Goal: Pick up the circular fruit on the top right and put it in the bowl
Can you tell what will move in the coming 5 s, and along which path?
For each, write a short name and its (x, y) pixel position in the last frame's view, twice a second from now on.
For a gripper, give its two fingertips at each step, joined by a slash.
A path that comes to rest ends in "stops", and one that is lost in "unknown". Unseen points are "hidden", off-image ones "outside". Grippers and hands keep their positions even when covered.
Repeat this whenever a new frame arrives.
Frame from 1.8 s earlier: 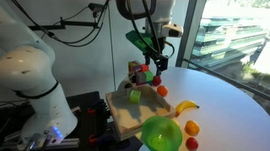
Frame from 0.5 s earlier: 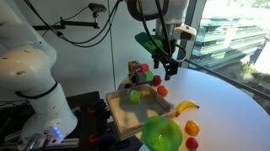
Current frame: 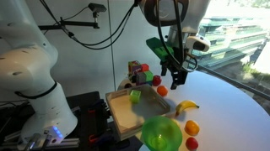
gripper: (172, 89)/(163, 76) (178, 99)/(169, 86) (188, 105)/(178, 92) (189, 106)/(178, 92) (189, 110)/(179, 96) (193, 121)/(183, 105) (197, 128)/(186, 112) (200, 131)/(188, 115) (200, 133)/(188, 117) (199, 135)/(187, 119) (198, 136)/(188, 122)

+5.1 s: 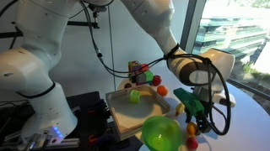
yellow-orange round fruit: (193, 129) (193, 125) (193, 122) (190, 120) (180, 122) (171, 125) (165, 129) (163, 135) (162, 137) stops
gripper: (197, 135)/(188, 123) (198, 134)/(190, 122) (199, 129)/(191, 118) (194, 124)/(186, 113) (184, 123)/(176, 111) (171, 127)/(164, 115) (166, 135)/(159, 122) (166, 141)/(159, 128) (169, 143)/(159, 125) (170, 137)/(160, 119) (166, 128)/(156, 111)

